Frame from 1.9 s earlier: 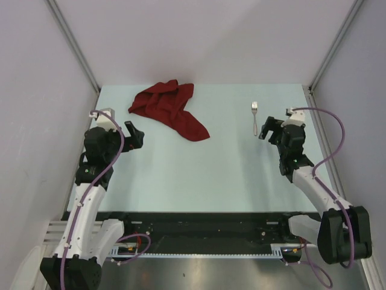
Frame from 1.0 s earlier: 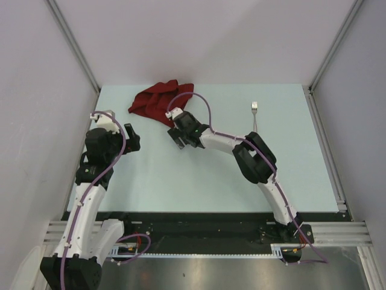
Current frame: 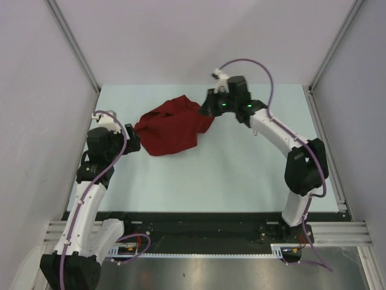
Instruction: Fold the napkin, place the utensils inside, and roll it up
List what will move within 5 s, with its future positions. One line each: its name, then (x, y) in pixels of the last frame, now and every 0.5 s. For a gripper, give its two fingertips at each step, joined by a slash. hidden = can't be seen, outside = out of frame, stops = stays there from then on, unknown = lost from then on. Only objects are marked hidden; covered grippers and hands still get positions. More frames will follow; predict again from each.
dark red cloth napkin: (173, 126) (186, 133) (186, 134) (186, 134) (188, 132) (185, 133) (184, 134) (183, 134) (183, 134) (182, 134) (179, 137)
robot's left gripper: (120, 141)/(139, 138) (144, 156)/(161, 153) (139, 158)/(154, 152) (144, 151)/(153, 146) (147, 140)/(147, 140) (151, 135)/(165, 136) (119, 150)/(134, 141) (133, 149)/(147, 141) (139, 140)/(148, 135) (142, 137)/(142, 136) (129, 126)/(139, 123)
robot's right gripper: (198, 113)/(200, 112) (223, 144)/(232, 145) (227, 153)/(237, 154) (230, 154)/(239, 154) (231, 154)/(232, 154) (231, 154)/(231, 154) (230, 155)/(231, 155) (225, 159)/(229, 158) (223, 161)/(229, 160) (226, 161)/(226, 161) (235, 160)/(235, 160)

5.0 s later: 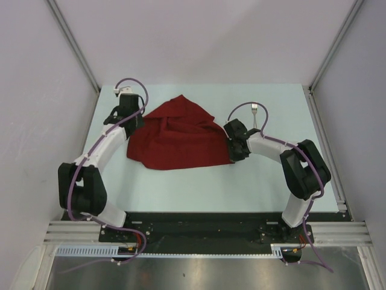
robot's left gripper: (130, 124)/(138, 122) (122, 153)/(136, 146) (127, 159)/(139, 151) (135, 158)/(136, 158) (121, 138)/(130, 133) (123, 165)/(135, 157) (124, 172)/(134, 165) (125, 173)/(131, 168) (130, 168)/(132, 167) (135, 164)/(135, 164) (126, 142)/(126, 142)
robot's right gripper: (234, 160)/(234, 160) (237, 159)/(237, 159) (237, 160)/(237, 160) (237, 160)/(237, 160) (238, 160)/(238, 160) (238, 160)/(238, 160) (237, 160)/(237, 160) (235, 160)/(235, 160) (234, 160)/(234, 160) (233, 159)/(233, 159) (234, 137)/(234, 137)

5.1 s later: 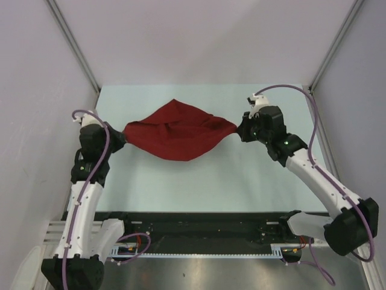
dark red cloth napkin: (180, 131) (179, 128) (181, 127) (183, 123) (184, 127) (187, 141) (189, 149) stops
robot's left gripper: (122, 134)/(122, 134) (92, 95)/(92, 95) (100, 85)/(100, 85) (92, 90)/(92, 90) (67, 89)/(67, 89) (122, 96)/(122, 96) (118, 99)/(134, 88) (113, 116)/(133, 110) (115, 124)/(135, 120) (118, 124)/(138, 121) (119, 124)/(139, 121)
robot's right gripper: (236, 130)/(236, 130) (266, 81)/(266, 81) (253, 67)/(253, 67) (269, 69)/(269, 69) (279, 56)/(279, 56) (231, 77)/(231, 77) (221, 95)/(237, 94) (238, 127)/(252, 129) (251, 161)/(259, 162) (248, 171)/(256, 172) (250, 176)/(257, 177)

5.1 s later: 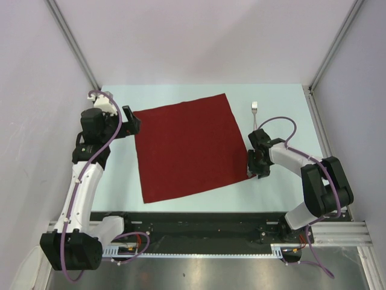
dark red cloth napkin: (189, 149) (189, 149) (192, 149) (195, 147) (189, 144) (182, 143) (178, 142) (175, 141) stops
robot's right gripper: (250, 176)/(257, 177) (251, 176)/(254, 176) (256, 174)/(256, 174) (263, 157)/(263, 157) (210, 137)/(210, 137) (171, 134)/(171, 134) (156, 129)/(156, 129) (145, 125)/(145, 125) (143, 123)/(143, 123) (144, 120)/(144, 120) (143, 119)/(143, 119)

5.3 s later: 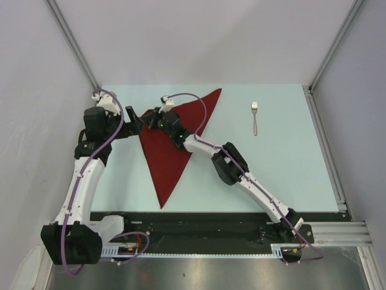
silver fork: (255, 118) (255, 118) (255, 118) (255, 118) (255, 118) (256, 118) (232, 127) (209, 135) (192, 138) stops
robot's right gripper: (143, 118)/(143, 118) (142, 119)/(143, 119) (144, 127)/(153, 126) (168, 106)/(177, 105) (237, 111)/(247, 112) (255, 123)/(261, 123) (254, 120)/(258, 120) (244, 124)/(244, 124) (190, 140)/(190, 140) (187, 136)/(187, 136) (190, 138)/(190, 138)

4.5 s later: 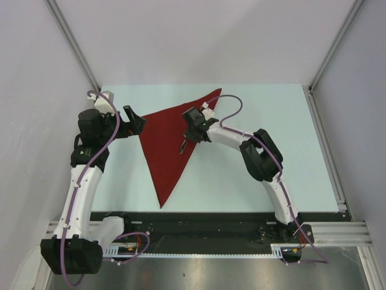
robot's right gripper: (188, 137)/(188, 137) (190, 138)/(190, 138) (188, 136)/(191, 138) (197, 108)/(203, 112) (220, 102)/(225, 106) (217, 92)/(221, 97) (218, 90)/(222, 95) (218, 91)/(221, 94) stops

